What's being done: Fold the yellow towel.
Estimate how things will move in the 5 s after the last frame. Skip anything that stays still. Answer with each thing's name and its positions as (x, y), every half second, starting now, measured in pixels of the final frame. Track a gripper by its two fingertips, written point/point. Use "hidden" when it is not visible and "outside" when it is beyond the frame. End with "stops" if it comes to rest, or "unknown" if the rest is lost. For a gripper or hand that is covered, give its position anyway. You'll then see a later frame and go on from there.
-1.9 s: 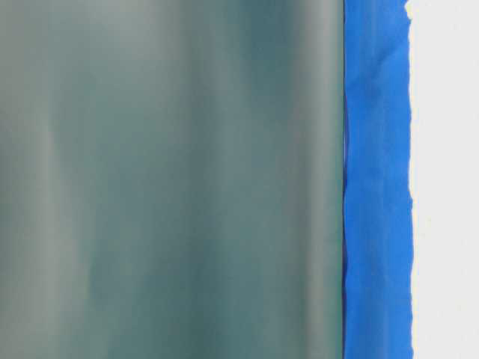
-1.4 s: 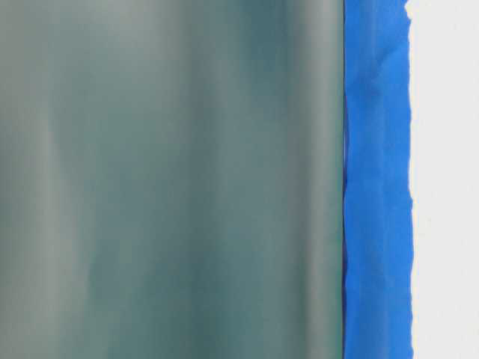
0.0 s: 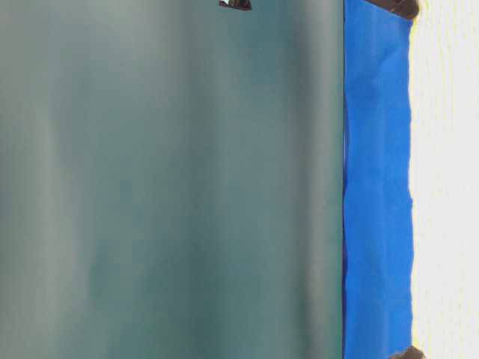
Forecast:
yellow checked towel: (446, 179) (444, 179) (439, 181) (431, 180) (423, 180) (423, 179) (456, 179) (475, 179) stops
left gripper: (412, 347)/(424, 355) (410, 350)/(420, 356) (377, 340)/(386, 346) outside outside outside outside outside outside outside outside
right gripper: (412, 19)/(418, 11) (405, 19)/(411, 13) (377, 20)/(384, 14) outside outside outside outside outside outside outside outside

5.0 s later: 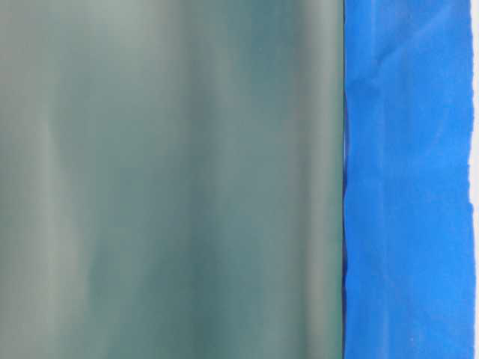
yellow checked towel: (475, 179) (475, 179) (472, 169) (413, 182) (396, 180) (384, 191) (386, 140) (388, 88) (396, 45) (419, 78) (421, 137)
left gripper: outside outside outside outside outside outside outside outside (323, 0)/(330, 0) (446, 16)/(457, 26) (475, 135)/(478, 149)
right gripper: outside outside outside outside outside (294, 49)/(301, 44) (289, 64)/(295, 59) (283, 78)/(289, 73) (278, 90)/(284, 86) (299, 136)/(304, 132) (309, 184)/(316, 179)

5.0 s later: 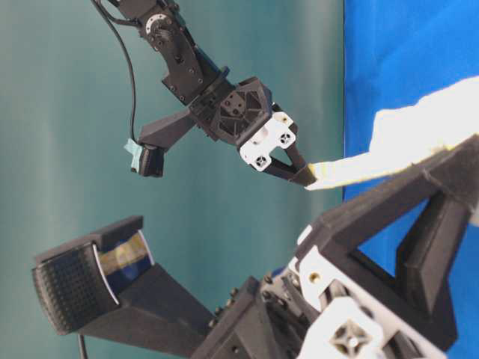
yellow checked towel: (421, 138) (416, 151) (429, 176) (433, 182) (433, 182) (433, 182) (433, 182) (432, 182) (430, 182) (423, 181) (416, 181)
left gripper: (475, 138)/(478, 151) (478, 166)/(478, 181) (385, 223)/(414, 258) (304, 232)/(325, 249) (291, 222)/(305, 230) (324, 219)/(335, 224) (371, 220)/(378, 225) (380, 220)/(386, 225) (375, 222)/(382, 227) (360, 226)/(367, 230) (345, 230)/(353, 234)
right gripper: (309, 185)/(316, 179) (310, 188)/(316, 183) (288, 167)/(295, 163) (273, 117)/(284, 111) (278, 111)/(287, 106) (319, 124)/(328, 119) (374, 138)/(381, 132) (381, 137)/(387, 132) (376, 136)/(382, 131) (361, 134)/(367, 129) (345, 132)/(351, 126)

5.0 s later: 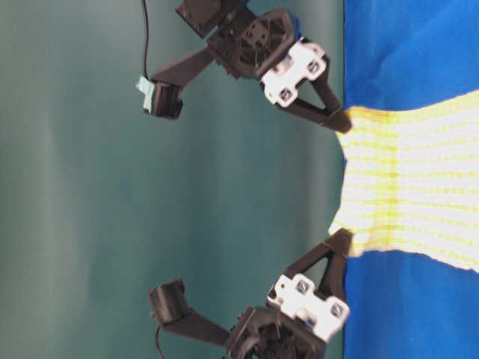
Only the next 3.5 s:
yellow checked towel: (415, 181) (443, 177) (457, 174) (460, 178) stops
left gripper: (344, 230)/(352, 234) (420, 246)/(432, 254) (466, 264)/(472, 271) (477, 278)/(478, 286) outside outside outside outside
right gripper: (344, 132)/(351, 126) (401, 108)/(410, 101) (453, 91)/(464, 81) (475, 83)/(478, 74) outside outside outside outside

